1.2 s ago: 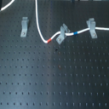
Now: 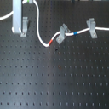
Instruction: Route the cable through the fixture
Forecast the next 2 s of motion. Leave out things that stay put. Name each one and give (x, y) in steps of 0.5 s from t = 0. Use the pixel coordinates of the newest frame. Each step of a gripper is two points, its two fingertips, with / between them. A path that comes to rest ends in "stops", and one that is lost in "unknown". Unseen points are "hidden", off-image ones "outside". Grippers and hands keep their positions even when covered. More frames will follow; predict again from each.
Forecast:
white cable: (47, 46) (48, 40) stops
robot gripper: (31, 4)/(31, 1) (22, 9)/(22, 7) (19, 19)/(19, 16) (20, 20)/(20, 17) (21, 20)/(21, 18)

